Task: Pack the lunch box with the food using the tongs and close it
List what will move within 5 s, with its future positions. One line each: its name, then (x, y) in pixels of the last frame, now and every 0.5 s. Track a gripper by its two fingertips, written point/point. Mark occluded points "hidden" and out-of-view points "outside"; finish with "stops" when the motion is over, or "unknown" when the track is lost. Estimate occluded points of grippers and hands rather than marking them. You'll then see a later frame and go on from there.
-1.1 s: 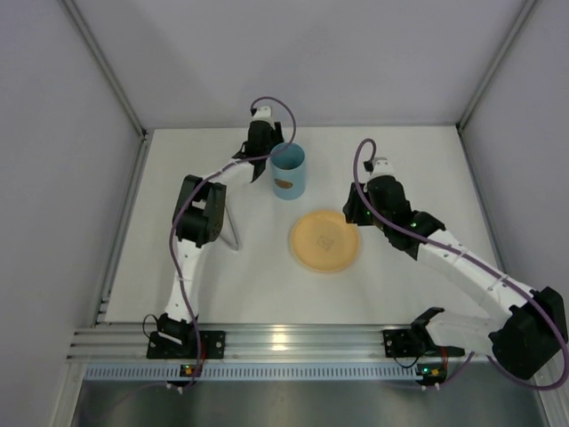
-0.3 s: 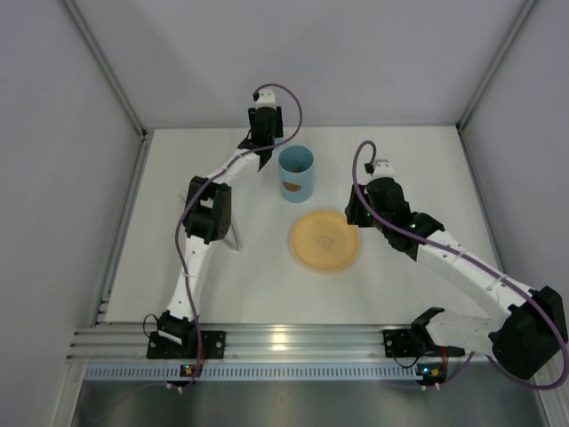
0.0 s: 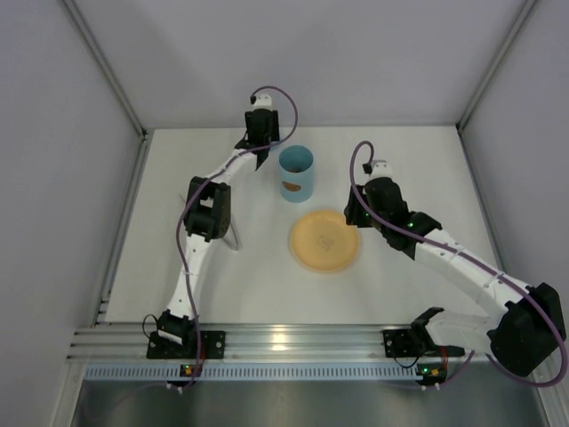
round blue lid: (266, 139) (266, 139) (266, 139) (266, 139) (274, 134) (286, 126) (297, 126) (297, 146) (297, 156) stops
robot's left gripper: (257, 130)/(272, 129) (258, 127)/(272, 126) (259, 136)/(272, 136) (262, 137)/(267, 137) (261, 133)/(266, 133) (264, 101)/(270, 101) (287, 123)/(294, 124) (288, 153)/(294, 154) (292, 155)/(298, 155) (291, 158)/(297, 159) (287, 158)/(300, 159)
robot's right gripper: (346, 210)/(358, 210) (345, 211)/(357, 210) (345, 211)/(357, 210) (345, 211)/(357, 210) (346, 214)/(357, 213) (352, 209)/(363, 209) (365, 212)/(376, 213) (366, 217)/(378, 218) stops

